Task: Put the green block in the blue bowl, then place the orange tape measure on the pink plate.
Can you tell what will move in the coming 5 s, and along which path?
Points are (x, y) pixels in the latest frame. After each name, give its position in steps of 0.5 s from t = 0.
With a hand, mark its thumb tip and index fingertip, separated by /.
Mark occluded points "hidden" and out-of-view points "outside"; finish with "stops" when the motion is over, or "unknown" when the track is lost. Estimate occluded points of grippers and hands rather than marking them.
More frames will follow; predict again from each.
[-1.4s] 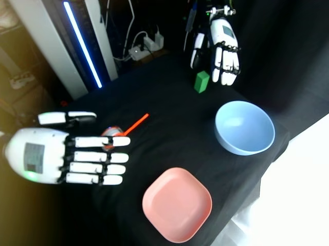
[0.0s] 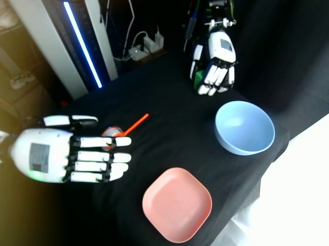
green block: (202, 82) (219, 91) (237, 100) (242, 124) (244, 134) stops
orange tape measure: (114, 137) (114, 137) (114, 137) (114, 137) (114, 137) (114, 137) (114, 138) (111, 135) (115, 141) (146, 166) (176, 191)
left hand: (97, 121)/(131, 141) (97, 121)/(130, 142) (97, 121)/(130, 143) (99, 121)/(132, 142) (99, 122)/(132, 143) (100, 119)/(130, 136) (100, 121)/(129, 133) (102, 130)/(127, 133) (108, 135)/(131, 140) (137, 158)/(162, 167) (167, 182)/(193, 194)
right hand: (191, 78)/(200, 93) (209, 90)/(219, 103) (227, 101)/(239, 112) (230, 123)/(248, 133) (215, 108)/(245, 131) (202, 89)/(223, 107) (189, 73)/(204, 88) (188, 73)/(203, 88) (187, 73)/(201, 89) (188, 71)/(201, 86) (189, 69)/(200, 84)

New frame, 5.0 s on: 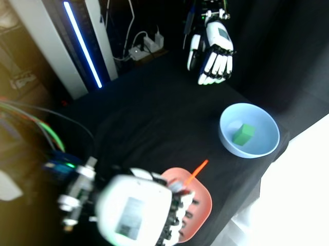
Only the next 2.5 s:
left hand: (167, 182)/(193, 194) (166, 163)/(215, 188) (147, 109)/(216, 144) (94, 81)/(119, 121) (55, 43)/(63, 67) (44, 13)/(66, 8)
right hand: (189, 69)/(200, 84) (190, 68)/(203, 82) (190, 58)/(212, 73) (181, 34)/(231, 53) (176, 15)/(243, 38) (178, 9)/(242, 31)

